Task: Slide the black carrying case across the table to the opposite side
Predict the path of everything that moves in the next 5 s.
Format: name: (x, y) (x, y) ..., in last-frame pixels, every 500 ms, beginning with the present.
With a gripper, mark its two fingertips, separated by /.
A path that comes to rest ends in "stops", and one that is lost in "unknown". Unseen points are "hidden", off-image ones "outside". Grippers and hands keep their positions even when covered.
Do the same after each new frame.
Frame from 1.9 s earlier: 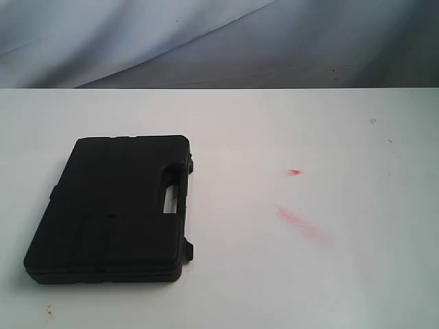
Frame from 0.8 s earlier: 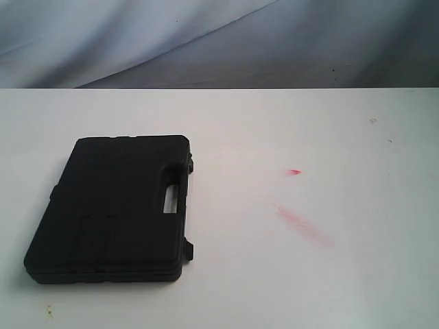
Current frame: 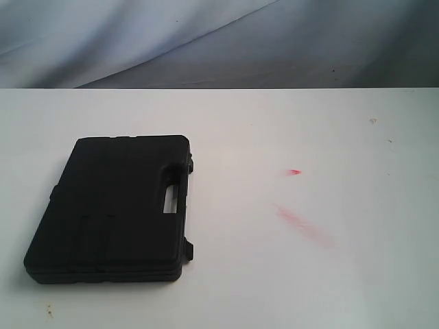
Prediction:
robot's left gripper: outside outside outside outside outside outside (66, 137)/(66, 137) (149, 154)/(149, 154) (201, 172)/(201, 172) (170, 178)/(177, 178) (167, 198)/(194, 199)

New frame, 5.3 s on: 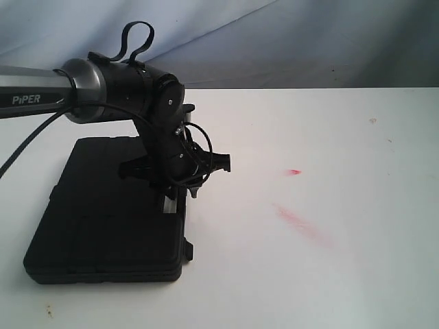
black carrying case: (112, 210) (113, 210) (126, 209) (161, 206) (182, 203) stops
robot's left gripper: (177, 197)/(199, 196) (181, 204)/(199, 203) (187, 203)/(196, 202) (231, 201)/(241, 201) (245, 200)/(254, 200) (243, 199)/(260, 198) (234, 185)/(255, 185) (224, 104)/(245, 109) (221, 72)/(221, 72) (172, 89)/(172, 89) (49, 108)/(49, 108)

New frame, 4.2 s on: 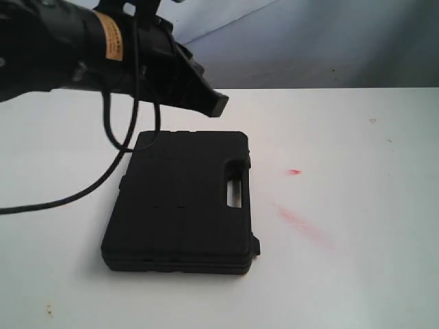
robot's left gripper: (200, 79)/(200, 79) (134, 91)/(134, 91) outside outside outside outside stops

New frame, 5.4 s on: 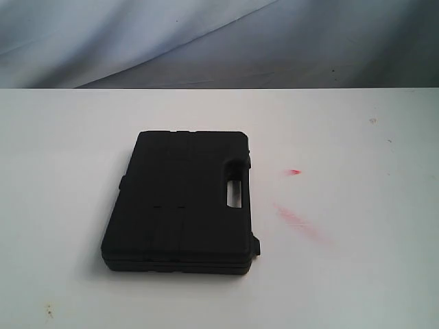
black carrying case: (182, 202) (182, 202) (182, 202) (182, 202) (182, 202) (182, 202) (182, 202) (182, 202) (183, 202) (193, 204) (220, 204)
robot's right gripper: outside (426, 53)/(426, 53) (278, 183)/(278, 183) (242, 168)/(242, 168) (250, 163)/(250, 163) (232, 158)/(258, 158) (232, 181)/(257, 181) (231, 187)/(252, 188) (235, 192)/(246, 193) (244, 191)/(254, 191) (271, 191)/(281, 191)

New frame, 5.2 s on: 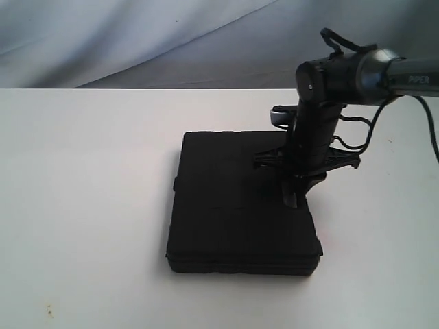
black carrying case: (240, 203) (280, 204) (308, 204) (319, 203) (328, 202) (331, 202) stops
robot's right gripper: (291, 192)/(301, 192) (334, 192)/(345, 192) (355, 195)/(366, 195) (367, 194)/(378, 194) (373, 193)/(384, 193) (374, 193)/(384, 193) (375, 193)/(385, 192) (370, 187)/(389, 186) (382, 97)/(401, 96) outside outside

